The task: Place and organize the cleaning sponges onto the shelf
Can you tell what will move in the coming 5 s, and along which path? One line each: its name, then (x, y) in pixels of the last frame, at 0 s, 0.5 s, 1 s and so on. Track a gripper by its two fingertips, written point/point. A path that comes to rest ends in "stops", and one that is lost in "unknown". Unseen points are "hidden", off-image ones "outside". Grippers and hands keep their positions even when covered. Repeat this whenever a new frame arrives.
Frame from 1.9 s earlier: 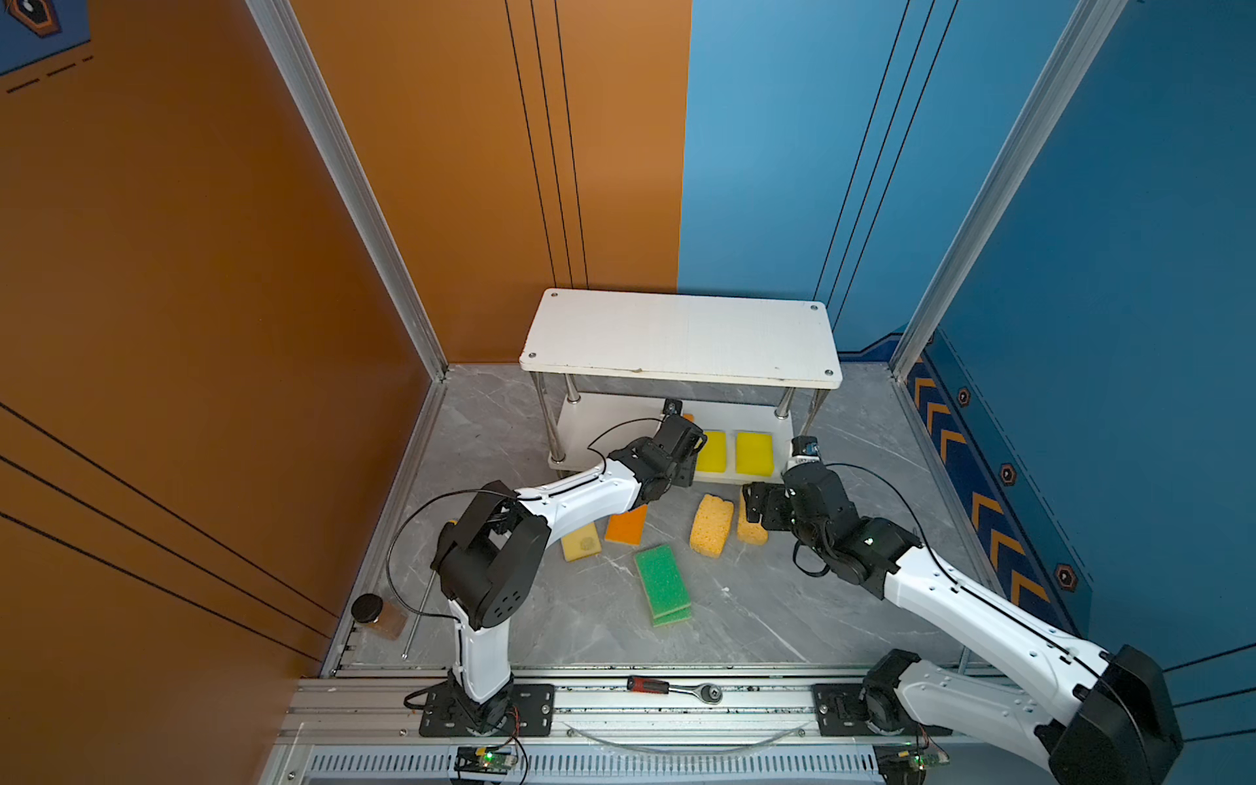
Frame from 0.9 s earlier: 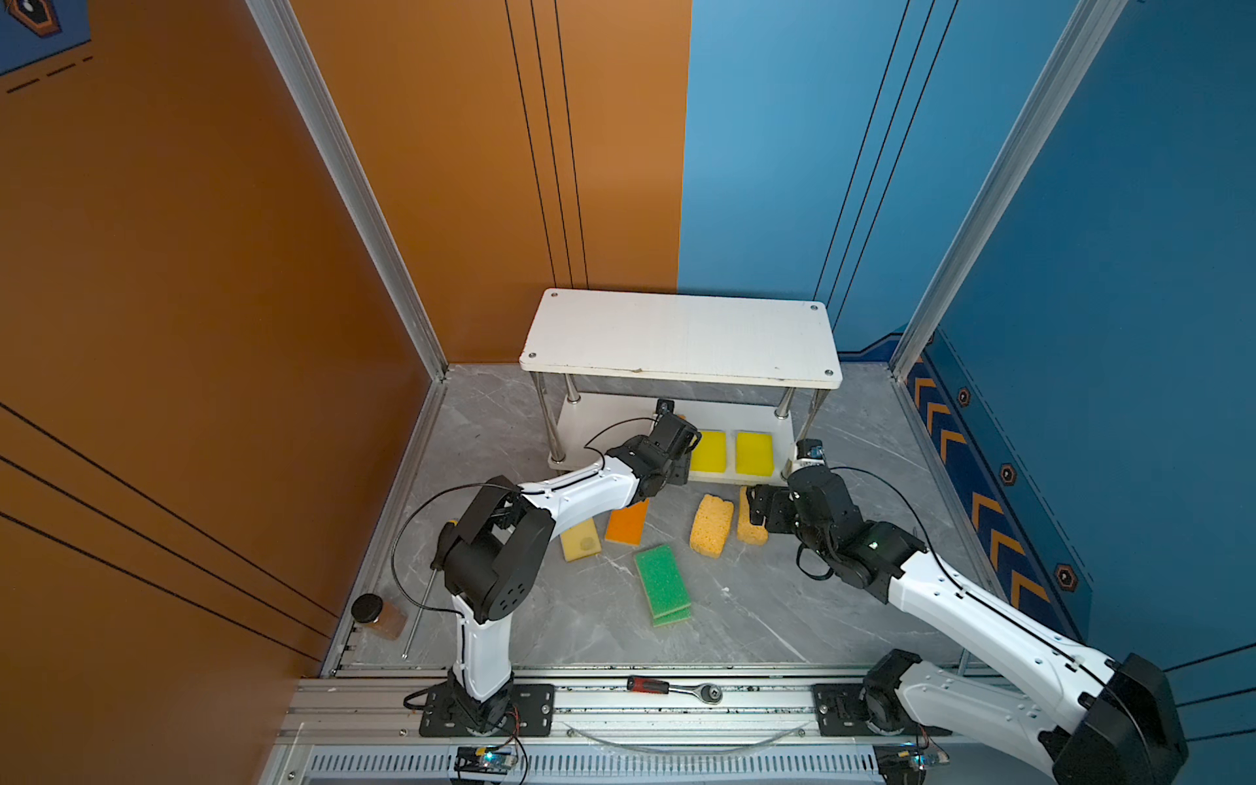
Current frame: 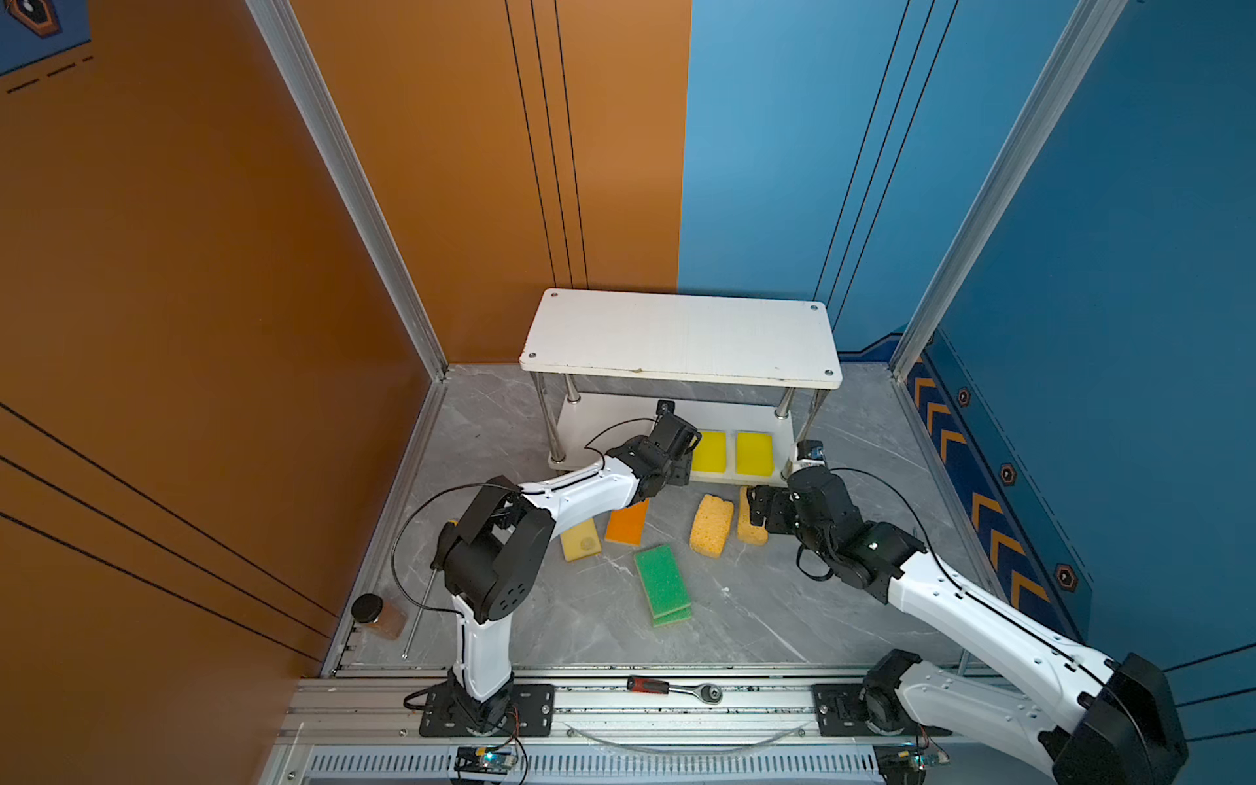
robot's left gripper: (649, 454)/(682, 459) (648, 456)/(682, 461) (648, 459)/(682, 463) (648, 459)/(682, 463) (648, 458)/(682, 462) (649, 457)/(681, 459) (642, 456)/(687, 459) (638, 461)/(683, 465) (633, 457)/(680, 462) (605, 501)/(653, 512) (602, 518)/(649, 527)

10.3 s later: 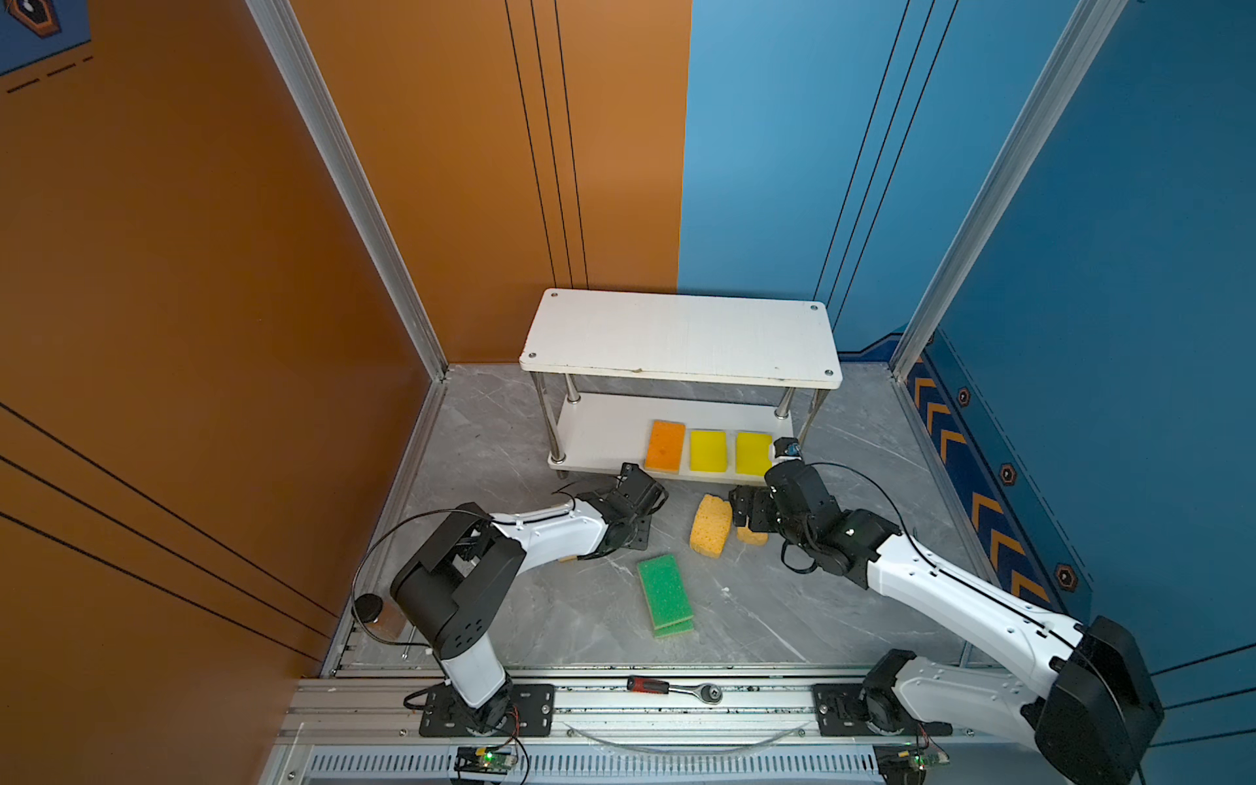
robot's left gripper: (615, 526)/(640, 530) (614, 514)/(640, 518) (606, 506)/(634, 510) (596, 480)/(625, 483) (600, 458)/(628, 461) (608, 452)/(635, 454) stops

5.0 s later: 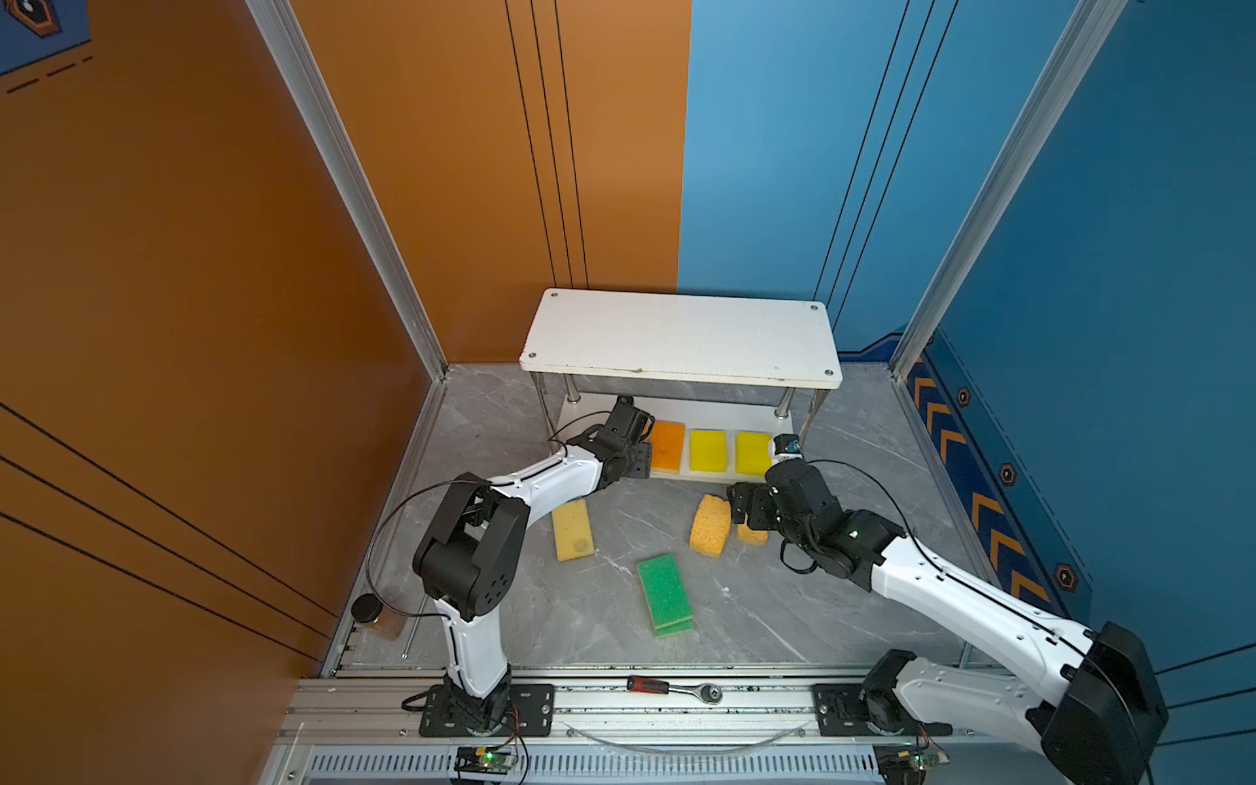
robot's left gripper: (612, 454)/(643, 457) (611, 454)/(644, 457) (609, 454)/(643, 457) (606, 460)/(642, 463) (597, 466)/(644, 470) (566, 508)/(615, 507) (548, 541)/(597, 532) (541, 556)/(588, 541) (549, 560)/(596, 546) (553, 560)/(599, 546) (565, 551)/(597, 542)
robot's right gripper: (731, 490)/(778, 491) (731, 490)/(778, 491) (731, 490)/(778, 491) (731, 490)/(778, 491) (730, 490)/(778, 491) (729, 492)/(776, 493) (690, 508)/(736, 501) (660, 522)/(704, 508) (659, 520)/(703, 507) (661, 518)/(705, 505) (669, 516)/(713, 504)

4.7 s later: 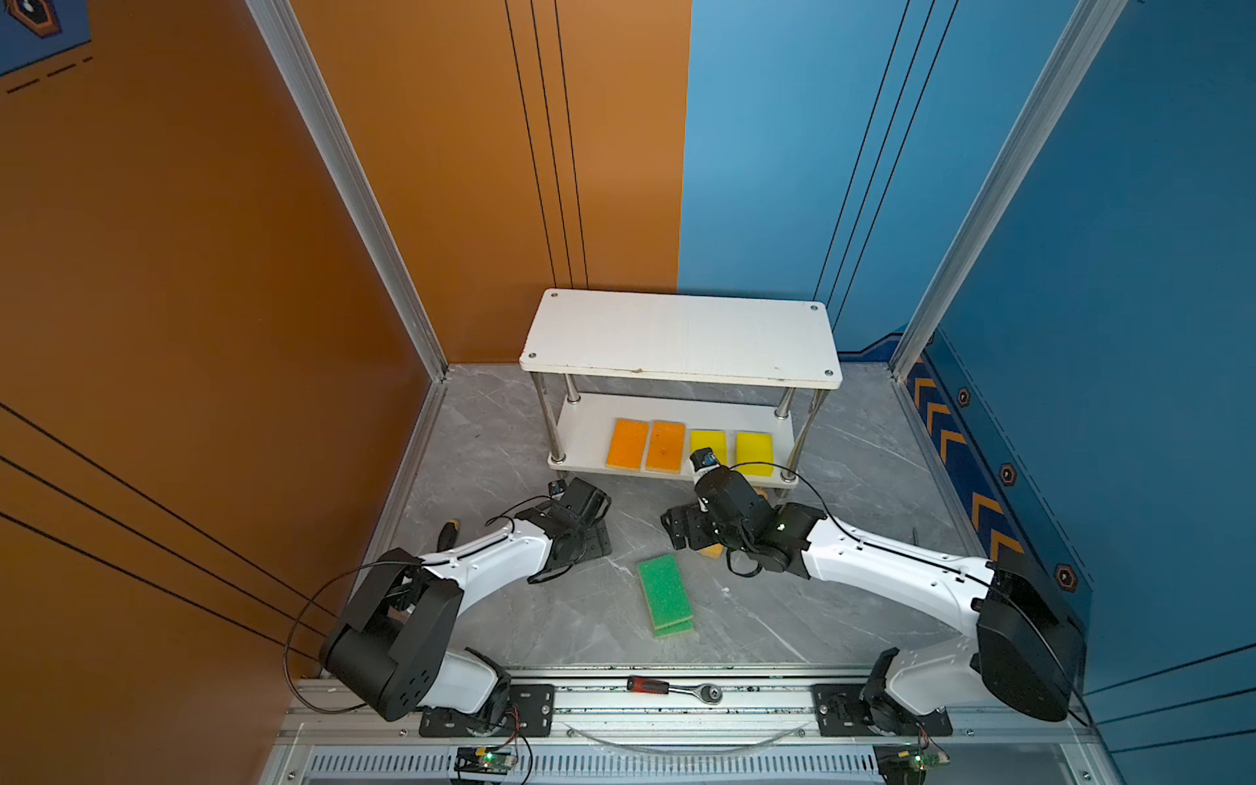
yellow and orange sponge: hidden hidden (612, 504) (616, 507) (614, 512) (611, 511) (611, 514) (616, 516) (621, 522) stops
robot's left gripper: (559, 554)/(600, 542) (569, 552)/(600, 543) (606, 533)/(630, 518) (618, 530)/(627, 506) (619, 540)/(617, 512) (618, 536)/(610, 508) (619, 539)/(611, 509) (622, 543)/(615, 513) (624, 549)/(619, 519) (621, 558)/(617, 529) (615, 554)/(611, 524)
robot's right gripper: (665, 518)/(708, 505) (669, 517)/(713, 504) (670, 516)/(714, 504) (670, 515)/(713, 503) (668, 511)/(710, 500) (662, 514)/(702, 503) (638, 536)/(675, 522) (623, 530)/(662, 515) (610, 544)/(648, 524) stops

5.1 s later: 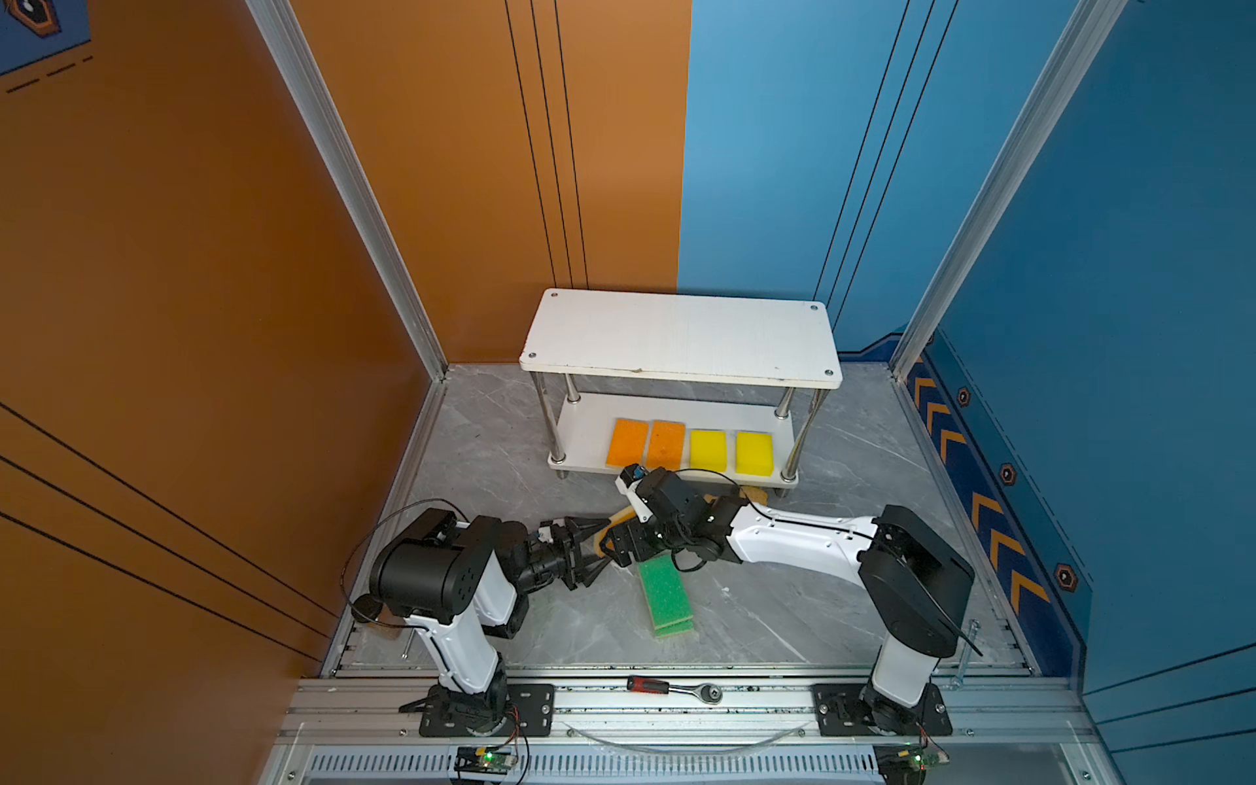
robot's left gripper: (613, 554)/(609, 523) (612, 555)/(606, 512) (631, 534)/(627, 493) (622, 523)/(635, 488) (564, 528)/(607, 512) (556, 525)/(604, 529) (565, 512)/(611, 524) (578, 512)/(621, 527) stops
robot's right gripper: (603, 545)/(641, 527) (594, 536)/(631, 518) (613, 523)/(650, 504) (656, 512)/(695, 496) (662, 510)/(702, 495) stops

